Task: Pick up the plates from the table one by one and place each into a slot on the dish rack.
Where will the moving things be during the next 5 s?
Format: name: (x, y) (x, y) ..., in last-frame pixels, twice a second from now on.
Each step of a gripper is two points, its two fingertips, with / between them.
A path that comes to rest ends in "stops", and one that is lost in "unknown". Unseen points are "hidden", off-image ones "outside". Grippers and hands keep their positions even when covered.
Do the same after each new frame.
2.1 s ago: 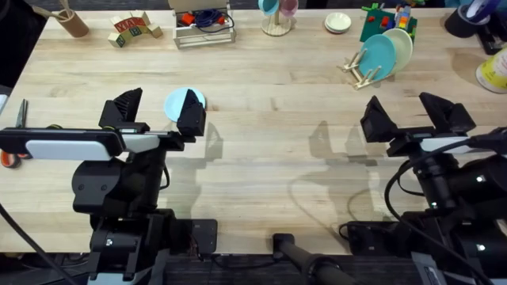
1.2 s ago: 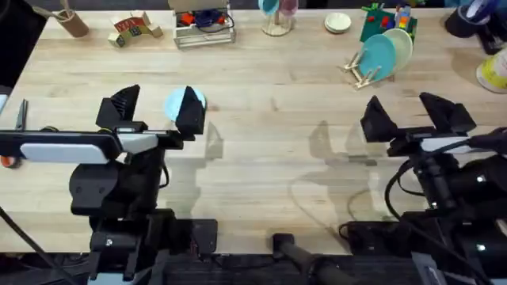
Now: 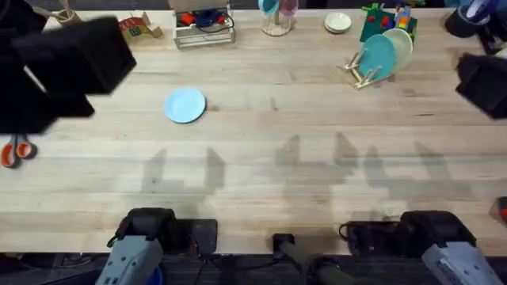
robot's left gripper: (14, 28)/(106, 24) (65, 43)/(139, 33) (80, 37)/(149, 28) (80, 37)/(149, 28) (115, 32)/(115, 32) (131, 28)/(131, 28) (147, 47)/(147, 47) (157, 54)/(157, 54) (154, 68)/(154, 68) (159, 83)/(159, 83) (165, 88)/(165, 88)
robot's right gripper: (471, 56)/outside (457, 55)/outside (422, 67)/(482, 61) stops

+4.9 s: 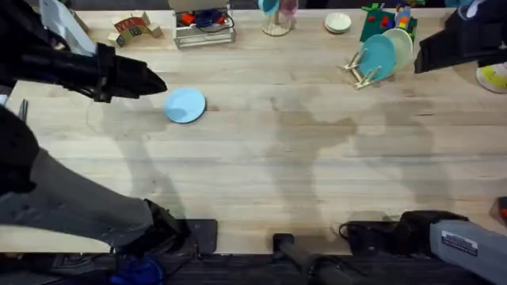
robot's left gripper: (163, 85)/(163, 85) (169, 94)/(169, 94) (174, 100)/(174, 100) stops
robot's right gripper: (422, 67)/(482, 61) (422, 67)/(482, 61) (422, 67)/(482, 61) (422, 66)/(482, 61) (422, 66)/(482, 61) (412, 62)/(466, 60) (368, 35)/(403, 50) (314, 27)/(347, 40) (265, 33)/(296, 46) (233, 49)/(263, 59) (216, 61)/(246, 69)

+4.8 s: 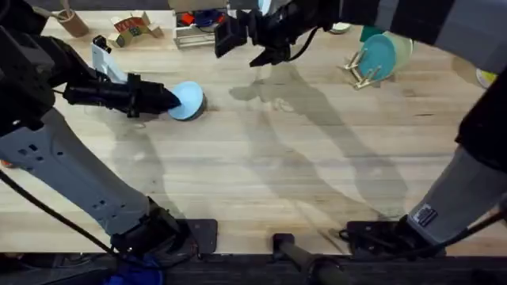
light blue plate: (185, 101) (185, 101) (185, 101) (185, 101) (185, 101) (184, 100) (183, 99) (192, 95) (207, 89) (221, 83) (253, 61)
robot's left gripper: (177, 101)/(177, 101) (177, 101)/(177, 101) (177, 101)/(177, 101) (177, 101)/(177, 101) (177, 101)/(177, 101) (177, 101)/(177, 101) (177, 101)/(177, 101) (176, 99)/(176, 99) (177, 100)/(177, 100) (157, 78)/(157, 78) (140, 55)/(140, 55)
robot's right gripper: (221, 54)/(251, 62) (205, 66)/(236, 72) (192, 81)/(222, 86) (179, 84)/(209, 91) (173, 88)/(203, 95) (167, 95)/(198, 102) (172, 95)/(195, 100) (189, 96)/(189, 96) (195, 94)/(195, 94) (225, 87)/(225, 87) (255, 59)/(255, 59)

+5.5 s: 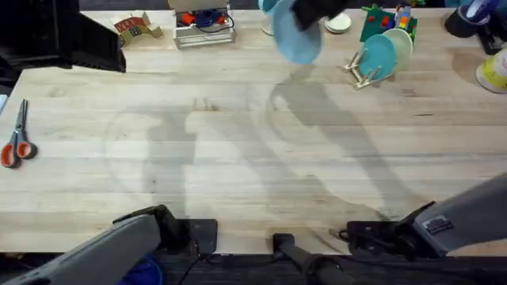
light blue plate: (297, 30) (363, 8) (393, 9) (440, 4) (458, 3) (440, 9) (414, 16) (410, 21) (404, 25) stops
robot's left gripper: (119, 63)/(119, 63) (99, 67)/(108, 66) (74, 70)/(133, 63) stops
robot's right gripper: (306, 24)/(306, 24) outside outside outside outside outside (426, 5)/(426, 5) (420, 11)/(420, 11) (412, 19)/(412, 19) (412, 19)/(412, 19) (416, 19)/(416, 19)

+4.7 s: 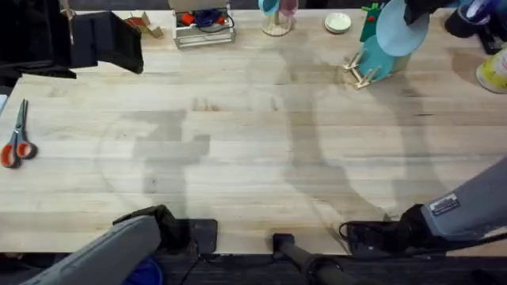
light blue plate: (402, 26) (408, 25) (421, 22) (418, 22) (411, 22) (404, 25) (399, 32) (395, 36) (394, 38) (392, 42) (388, 49)
robot's right gripper: (412, 19)/(412, 19) (418, 17)/(418, 17) (434, 16)/(434, 16) outside (420, 10)/(420, 10) (410, 22)/(410, 22) (409, 24)/(409, 24) (402, 32)/(402, 32) (403, 32)/(403, 32) (399, 37)/(399, 37) (395, 42)/(396, 42)

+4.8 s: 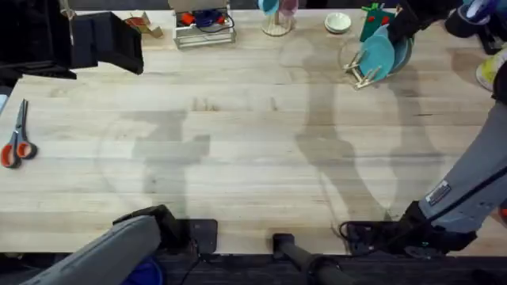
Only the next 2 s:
robot's right gripper: (395, 42)/(395, 42) (393, 43)/(398, 41) (397, 32)/(405, 29) outside outside

